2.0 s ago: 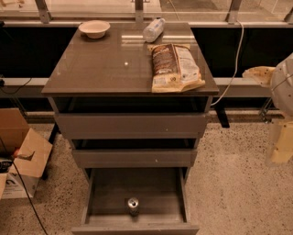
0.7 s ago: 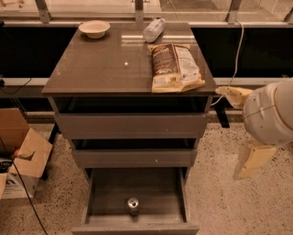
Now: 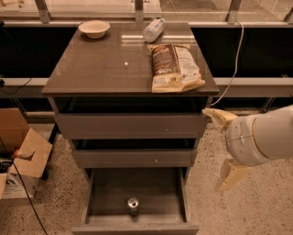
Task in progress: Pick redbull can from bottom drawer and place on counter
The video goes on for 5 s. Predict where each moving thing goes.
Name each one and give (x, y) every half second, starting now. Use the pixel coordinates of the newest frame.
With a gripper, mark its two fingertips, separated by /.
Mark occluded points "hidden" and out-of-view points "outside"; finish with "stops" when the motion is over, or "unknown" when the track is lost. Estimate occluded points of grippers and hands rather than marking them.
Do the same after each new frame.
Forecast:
robot gripper: (203, 111)/(217, 190) (201, 115)/(213, 189) (199, 119)/(208, 189) (189, 132)/(196, 199) (180, 146)/(181, 211) (172, 161)/(172, 220) (167, 174)/(163, 230) (164, 174)/(159, 228) (153, 170)/(146, 218) (145, 166)/(136, 211) (144, 166)/(134, 210)

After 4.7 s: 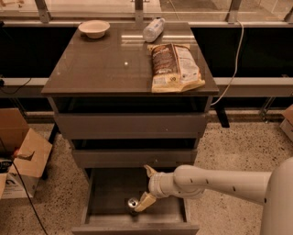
redbull can: (133, 207) (133, 207) (133, 207) (133, 207) (133, 207) (133, 207) (134, 205) (135, 203) (137, 199) (141, 194) (147, 188)
robot gripper: (145, 166)/(135, 211) (143, 167)/(133, 210) (141, 171)/(130, 211) (140, 176)/(128, 214) (138, 181)/(125, 216) (138, 184)/(125, 217) (136, 190)/(126, 213) (133, 196)/(129, 207) (135, 191)/(131, 203) (138, 185)/(135, 199) (143, 179)/(143, 194)

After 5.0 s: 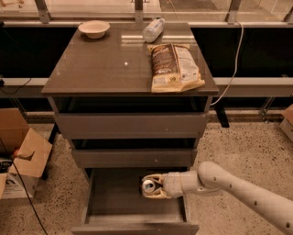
redbull can: (147, 188) (162, 177) (177, 166) (187, 139) (189, 133) (188, 116) (178, 96) (164, 77) (149, 64) (142, 57) (135, 56)
robot gripper: (143, 179)/(143, 194) (155, 168)/(159, 185) (168, 157)/(175, 176) (177, 129)/(186, 151) (178, 123)/(188, 146) (175, 107)/(185, 130) (165, 87)/(176, 110) (151, 68)/(163, 91) (138, 55)/(147, 76) (133, 48)/(143, 68) (126, 48)/(136, 67)

